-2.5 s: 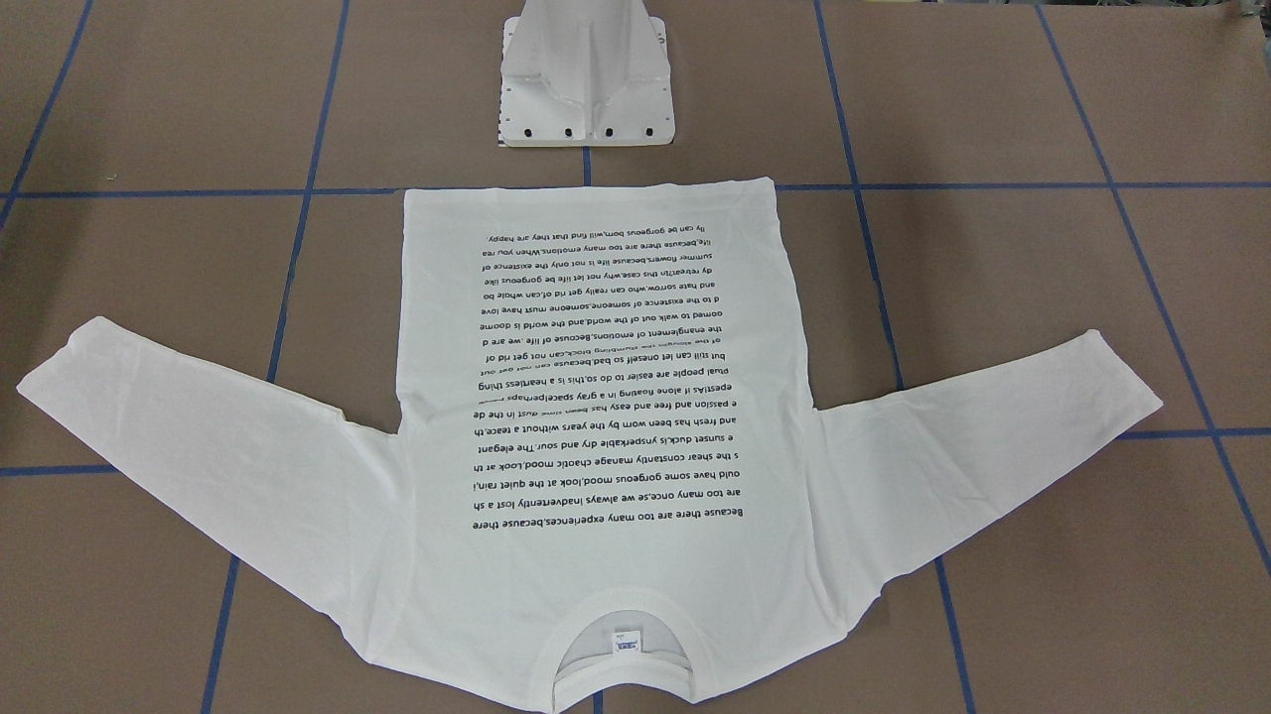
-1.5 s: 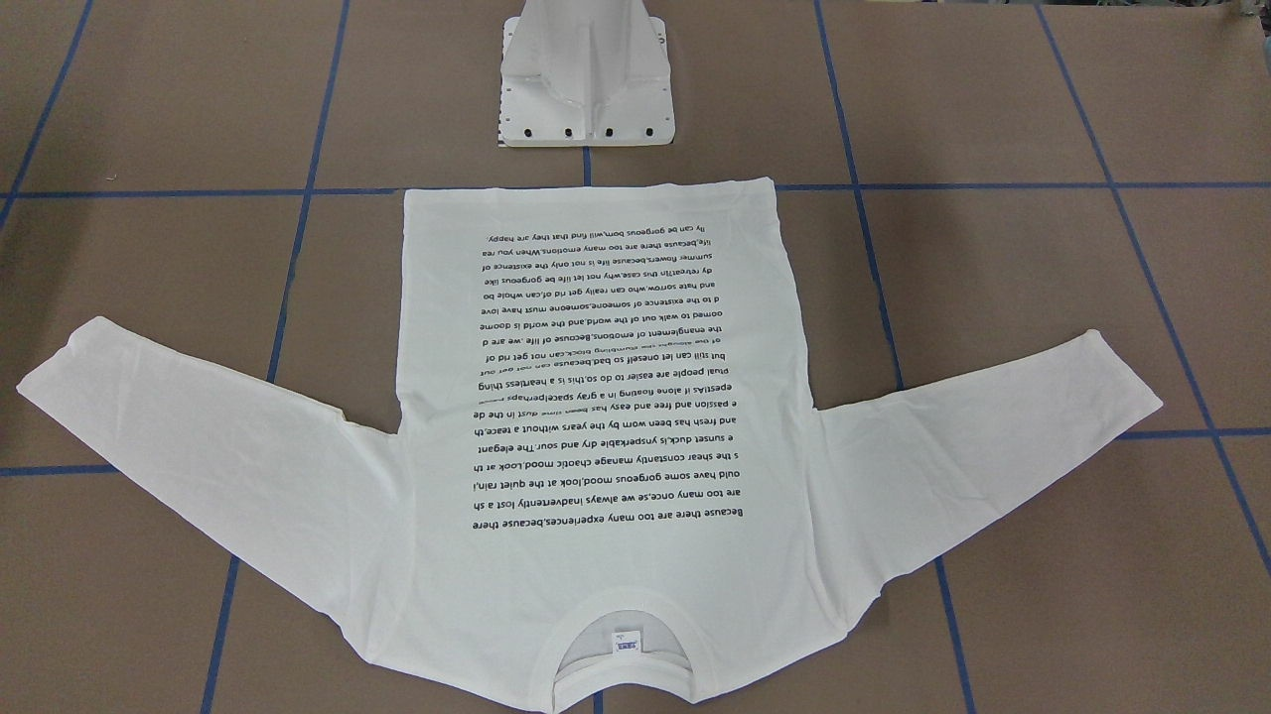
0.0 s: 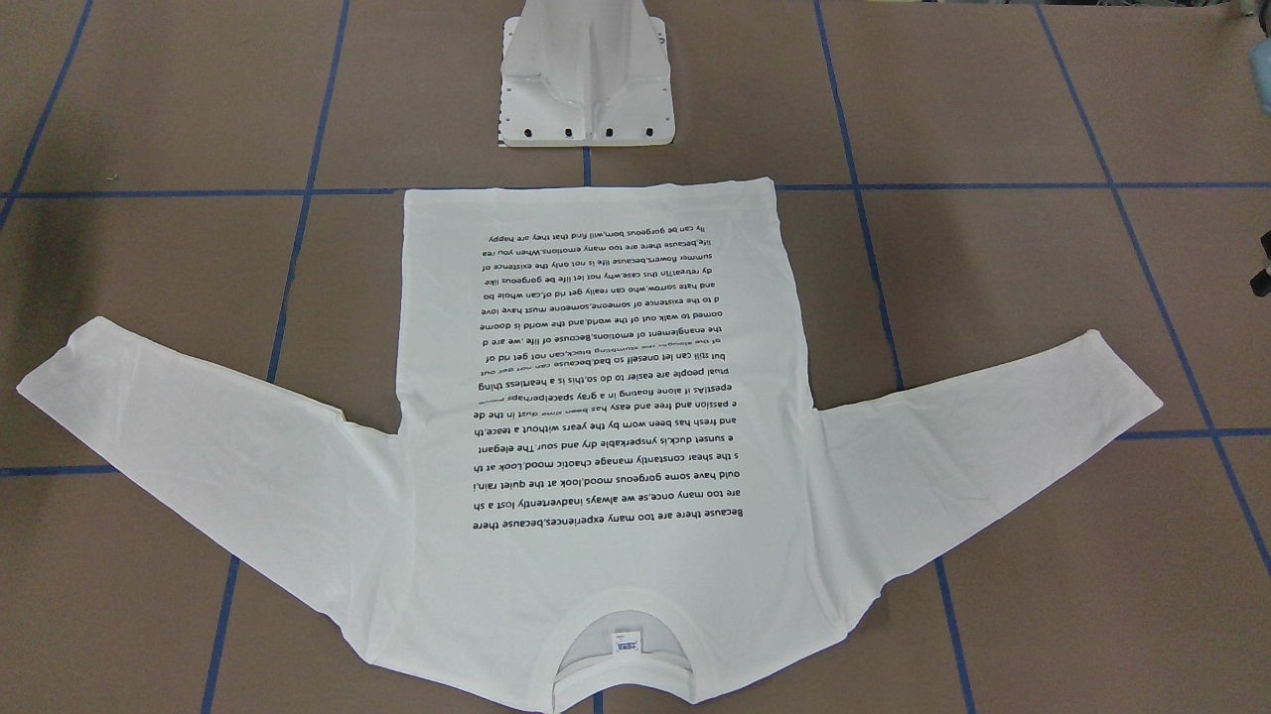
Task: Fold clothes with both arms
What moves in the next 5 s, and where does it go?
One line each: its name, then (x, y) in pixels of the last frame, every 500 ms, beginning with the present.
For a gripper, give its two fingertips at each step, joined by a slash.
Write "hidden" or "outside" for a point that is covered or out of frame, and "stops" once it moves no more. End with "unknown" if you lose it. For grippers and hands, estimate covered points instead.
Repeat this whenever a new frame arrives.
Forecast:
robot's right gripper: outside outside (36, 356)/outside (70, 354)/outside (76, 356)/(5, 373) (78, 358)/(14, 372) (81, 358)/(31, 369) (77, 364)/(55, 369) (80, 361)/(77, 362) (90, 345)/(87, 346) (140, 351)/(137, 352)

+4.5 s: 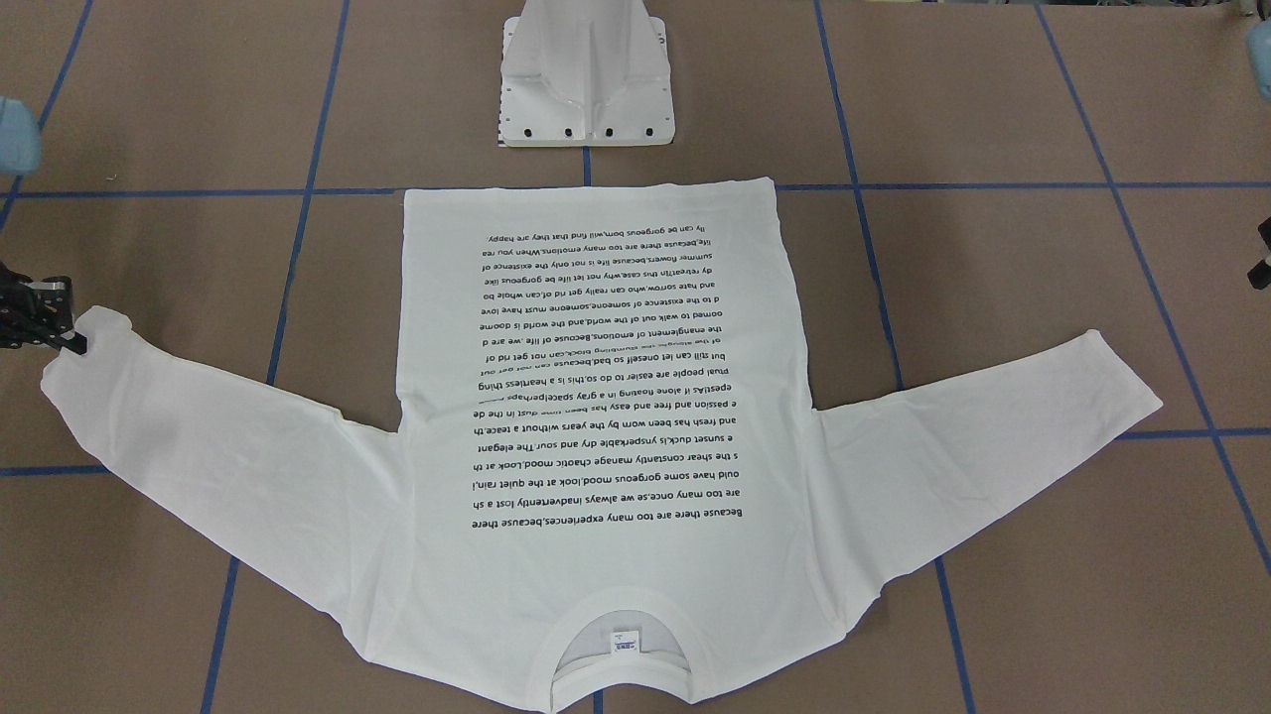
white long-sleeve shirt with black text: (604, 452) (616, 454) (629, 456) (641, 455) (653, 453) (663, 452) stops
robot's right gripper: (90, 345)/(87, 346) (140, 351)/(137, 352) (304, 372)/(302, 373) (422, 380)/(420, 382) (531, 330)/(528, 332) (661, 303)/(658, 305) (701, 350)/(699, 352) (746, 377)/(743, 379) (805, 365)/(770, 383) (819, 344)/(747, 376) (703, 342)/(624, 361)

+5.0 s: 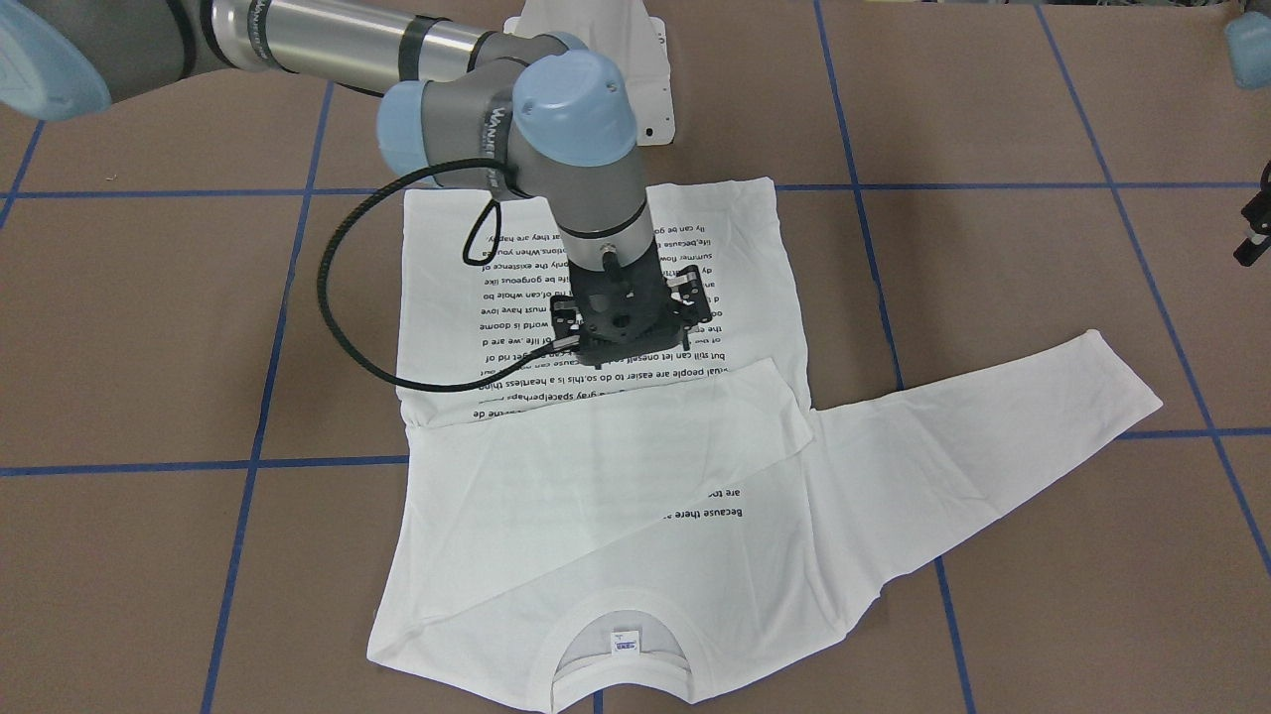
robot's left gripper: outside/(1242, 264) (1239, 284)/(1172, 278) (1222, 296)/(1157, 296) (1211, 320)/(1145, 324) (1172, 336)/(1107, 339) (1161, 363)/(1097, 367) (1159, 371)/(1099, 378) (1157, 370)/(1106, 379) stops
robot's right gripper: (685, 347)/(605, 364) (455, 404)/(368, 417) (273, 395)/(182, 412) (180, 377)/(88, 397) (172, 353)/(82, 375) (170, 341)/(81, 362) (172, 337)/(82, 359) stops

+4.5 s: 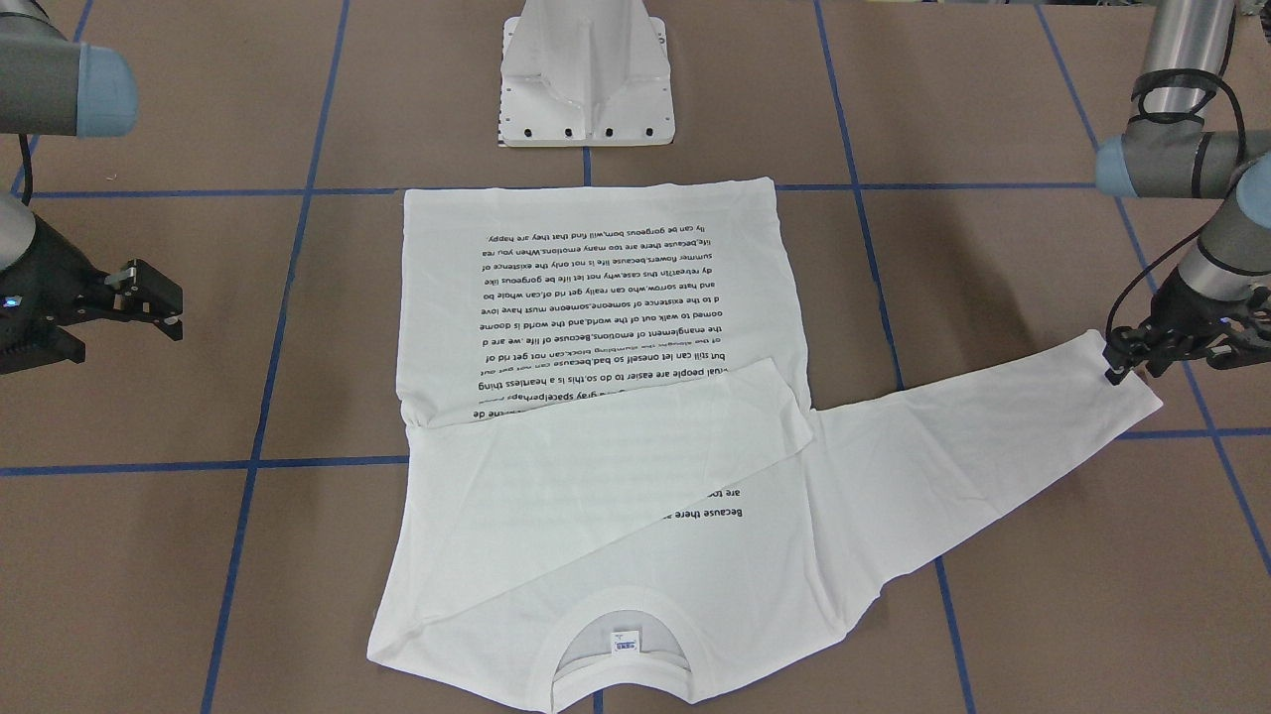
white long-sleeve shirt with black text: (665, 452) (665, 452) (665, 452) (665, 452) (665, 452) (663, 453) (659, 453) (656, 454) (636, 456) (623, 454) (613, 451)
robot's left gripper: (1149, 374)/(1110, 380) (1148, 374)/(1109, 381) (1145, 374)/(1109, 381) (1140, 375)/(1108, 381) (1133, 376)/(1106, 381) (1112, 379)/(1111, 379) (1086, 374)/(1085, 374) (1012, 400)/(1010, 400) (906, 383)/(904, 383) (772, 317)/(769, 317) (707, 286)/(705, 286)
robot's right gripper: (178, 334)/(88, 354) (177, 333)/(87, 354) (176, 333)/(86, 353) (175, 333)/(85, 353) (173, 330)/(83, 350) (165, 331)/(74, 351) (159, 327)/(67, 347) (139, 308)/(49, 324) (133, 307)/(44, 322) (131, 308)/(40, 323) (126, 302)/(35, 316)

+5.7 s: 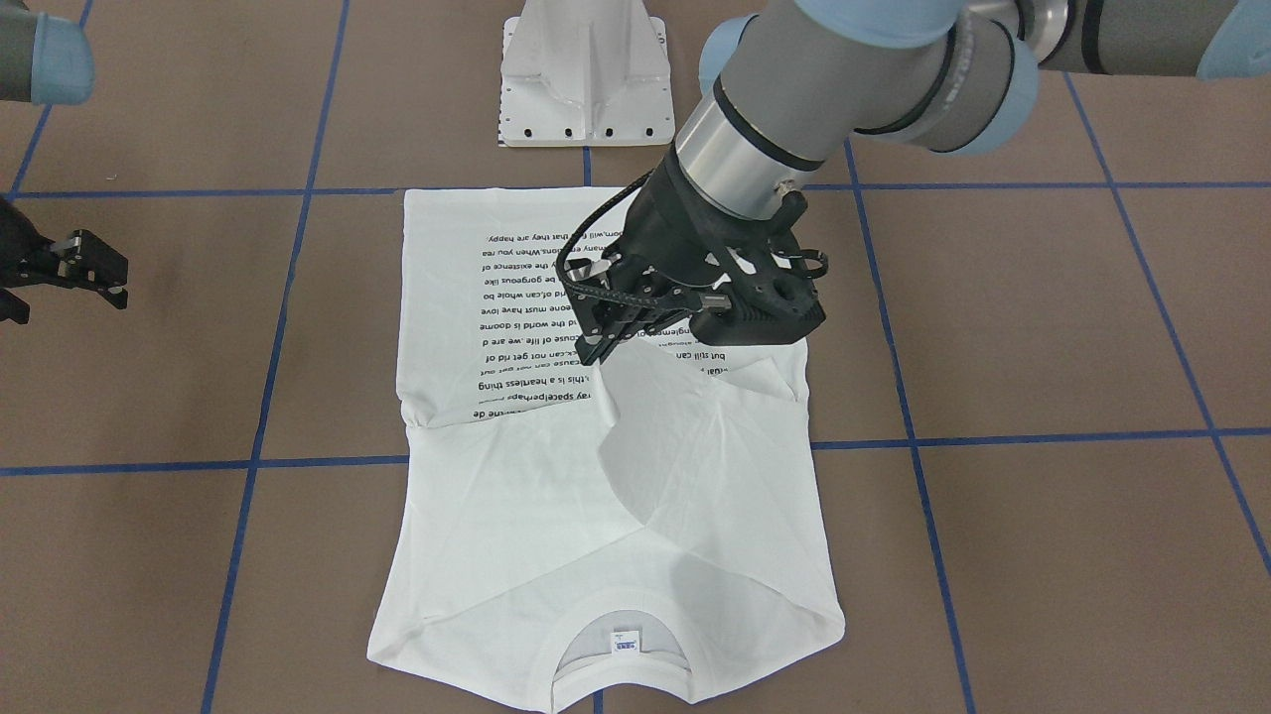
robot's left gripper: (591, 356)/(589, 356) (509, 376)/(507, 376) (461, 374)/(459, 375) (456, 367)/(454, 367) (442, 358)/(439, 359) (457, 341)/(400, 341) (544, 305)/(476, 300) (640, 268)/(572, 259) (709, 229)/(641, 219) (721, 222)/(654, 212) (718, 222)/(651, 213)
robot's right gripper: (122, 302)/(32, 316) (120, 305)/(30, 317) (121, 308)/(32, 320) (125, 311)/(36, 323) (128, 315)/(39, 325) (129, 318)/(40, 327) (162, 317)/(79, 325) (285, 272)/(212, 281) (385, 228)/(319, 232) (428, 209)/(366, 214) (448, 207)/(388, 213)

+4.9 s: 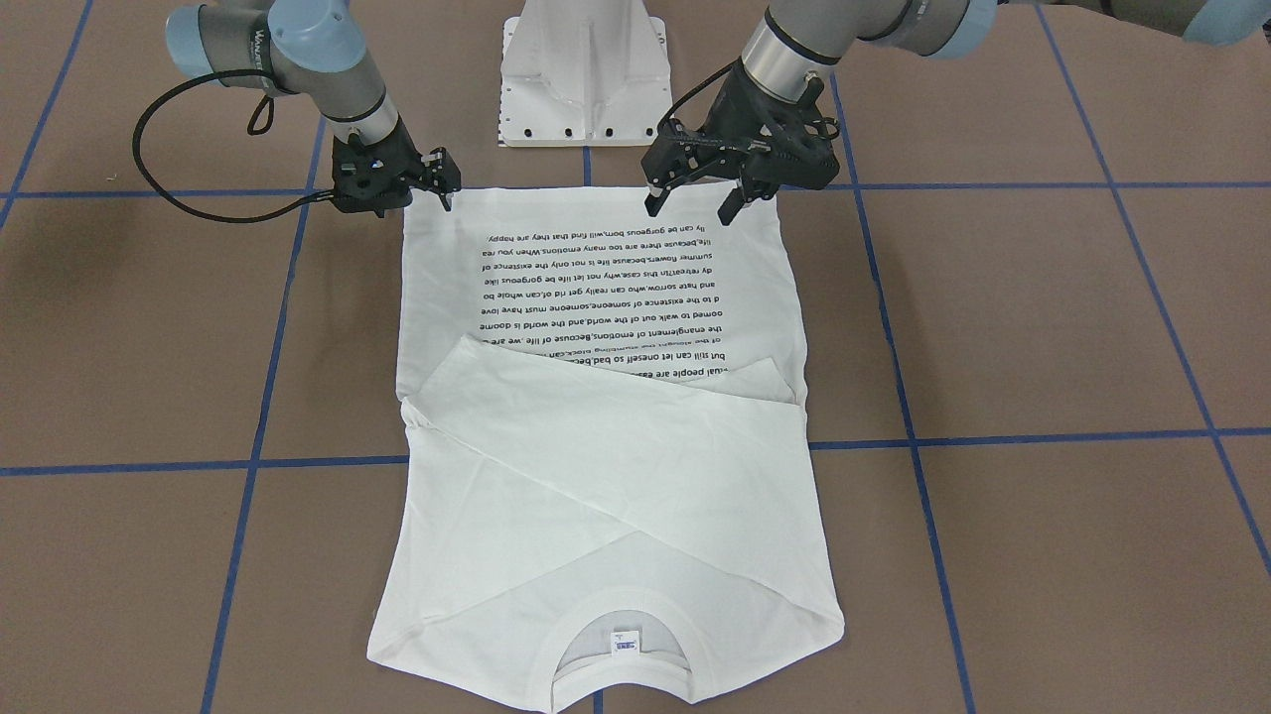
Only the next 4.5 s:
robot's left gripper: (718, 222)/(652, 212) (716, 222)/(649, 212) (715, 221)/(648, 211) (714, 220)/(647, 209) (715, 218)/(648, 207) (713, 216)/(645, 205) (711, 216)/(644, 204) (713, 216)/(646, 205) (768, 218)/(704, 214) (806, 199)/(748, 203)
robot's right gripper: (447, 208)/(386, 214) (445, 205)/(385, 210) (439, 205)/(385, 209) (436, 204)/(386, 207) (440, 197)/(390, 200) (436, 199)/(395, 200) (425, 201)/(407, 201) (421, 197)/(419, 197) (427, 188)/(425, 188) (436, 175)/(434, 176)

